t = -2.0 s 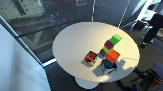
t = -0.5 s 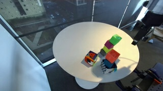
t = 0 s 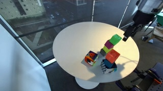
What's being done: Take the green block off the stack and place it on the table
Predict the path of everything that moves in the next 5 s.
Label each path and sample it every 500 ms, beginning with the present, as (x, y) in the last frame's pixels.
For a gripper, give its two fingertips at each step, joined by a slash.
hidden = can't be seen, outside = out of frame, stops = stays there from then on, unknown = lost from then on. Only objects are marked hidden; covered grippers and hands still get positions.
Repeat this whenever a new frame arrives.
green block: (115, 40) (115, 40) (115, 40) (115, 40) (115, 40) (115, 40) (115, 39) (117, 38) (122, 36) (125, 36) (126, 38)
gripper: (132, 37)/(124, 41) (127, 35)/(119, 39) (124, 36)/(116, 39) (122, 36)/(113, 39) (121, 36)/(113, 40) (119, 38)/(114, 40) (119, 38)/(114, 40) (121, 36)/(116, 38) (125, 34)/(120, 36) (129, 34)/(124, 36) (130, 37)/(125, 39)

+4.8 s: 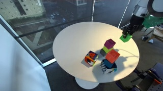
green block: (126, 37) (126, 40) (125, 42) (124, 43) (124, 43) (123, 44) (122, 45) (120, 45) stops
gripper: (129, 36)/(124, 38) (129, 38)/(125, 40) (128, 40)/(124, 43) (127, 41)/(123, 43) (127, 41)/(123, 43) (127, 42)/(123, 45) (124, 44)/(120, 46) (123, 43)/(119, 46) (122, 43)/(118, 45) (125, 42)/(118, 46) (126, 43)/(119, 47)

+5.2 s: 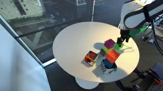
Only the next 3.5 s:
gripper: (127, 42)/(120, 46) (130, 40)/(123, 44) (132, 36)/(125, 40) (134, 32)/(126, 37) (141, 32)/(133, 36) (147, 31)/(139, 36) (152, 29)/(144, 34) (154, 28)/(146, 32)

